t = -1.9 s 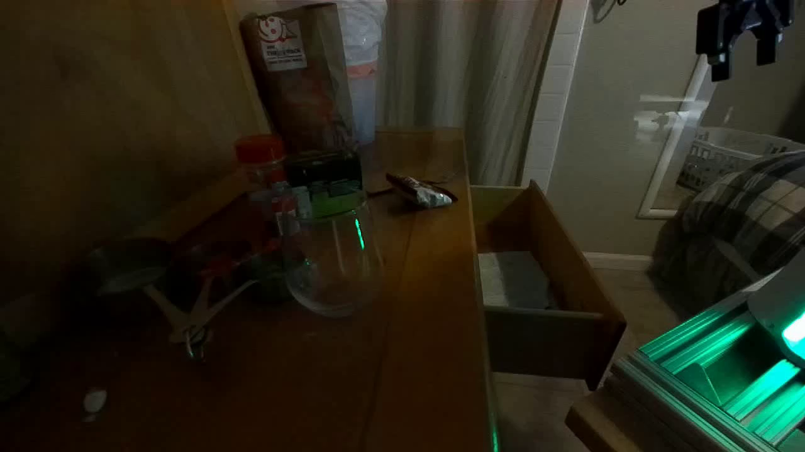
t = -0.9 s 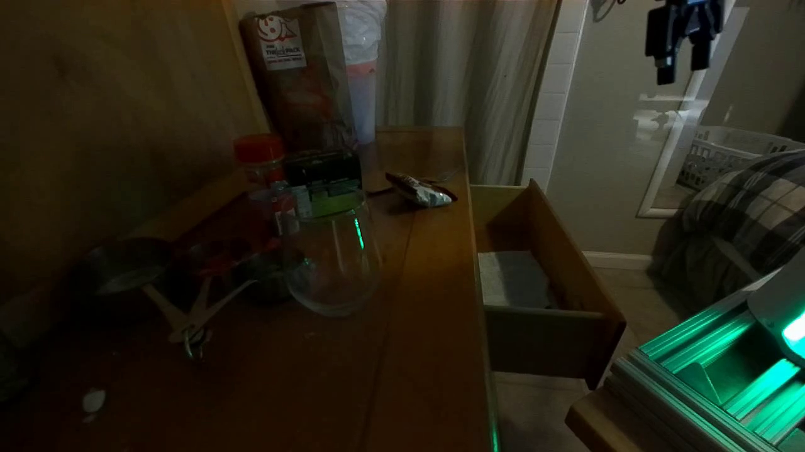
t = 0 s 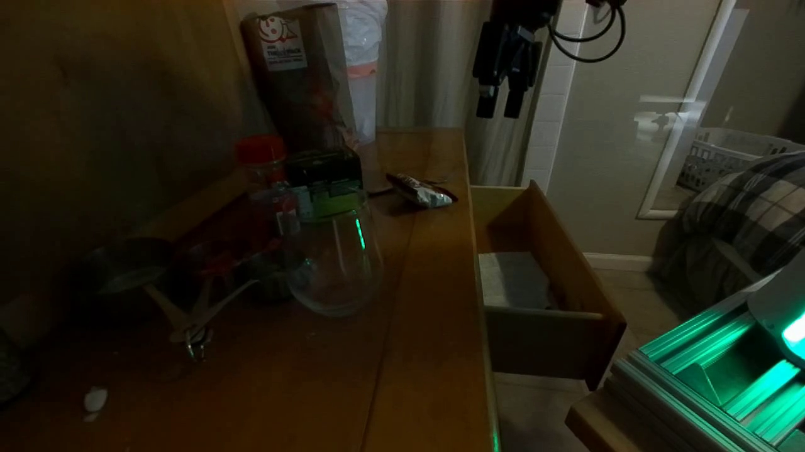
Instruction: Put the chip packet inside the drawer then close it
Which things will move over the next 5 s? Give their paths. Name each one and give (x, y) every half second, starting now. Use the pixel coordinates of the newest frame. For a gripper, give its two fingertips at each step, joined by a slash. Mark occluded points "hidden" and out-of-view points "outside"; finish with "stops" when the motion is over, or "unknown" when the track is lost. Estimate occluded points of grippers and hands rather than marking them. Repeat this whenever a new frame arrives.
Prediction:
chip packet: (421, 191) (421, 191) (421, 191) (418, 189) (411, 186) (412, 176) (471, 133) (519, 262) (528, 295) stops
gripper: (510, 116)/(486, 117) (483, 114)/(460, 118) (454, 144)/(430, 153) (437, 178)/(414, 189) (417, 188)/(406, 193) (419, 170)/(418, 170) (475, 125)/(475, 125) (542, 87)/(534, 90) (566, 79)/(542, 81) (593, 98)/(563, 98) (605, 108)/(573, 108)

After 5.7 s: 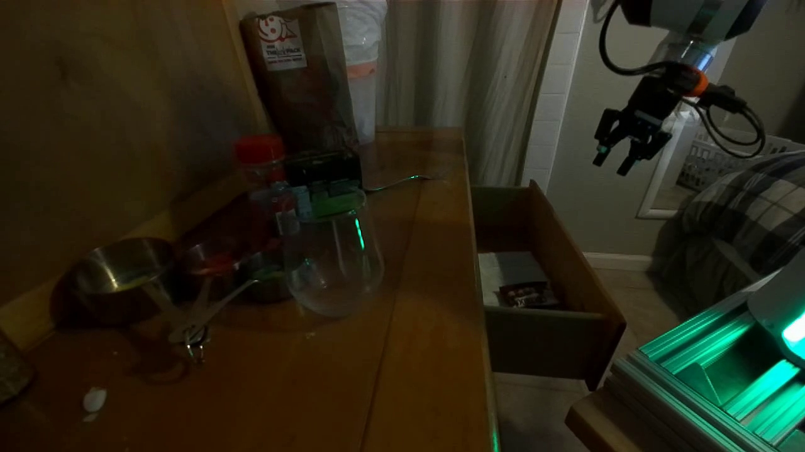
wooden drawer: (538, 281) (538, 281) (538, 281) (538, 281) (538, 281) (534, 281) (470, 280) hidden hidden hidden hidden
gripper: (621, 174)/(598, 165) (590, 196)/(586, 194) (565, 220)/(565, 220) (555, 226)/(555, 225) (555, 227)/(555, 226) (555, 227)/(555, 226) (509, 227)/(509, 227) (488, 230)/(487, 228) (486, 229)/(486, 228) (474, 227)/(474, 227) (478, 224)/(474, 216)

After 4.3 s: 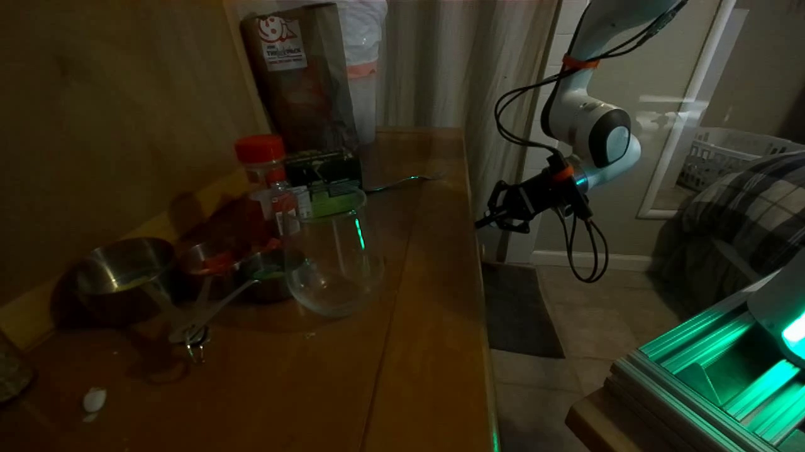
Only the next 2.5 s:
gripper: (479, 228)/(479, 228) (472, 227)/(471, 225) (500, 203)/(488, 184) (531, 155)/(512, 126) (542, 109)/(529, 86) (542, 77)/(535, 65)

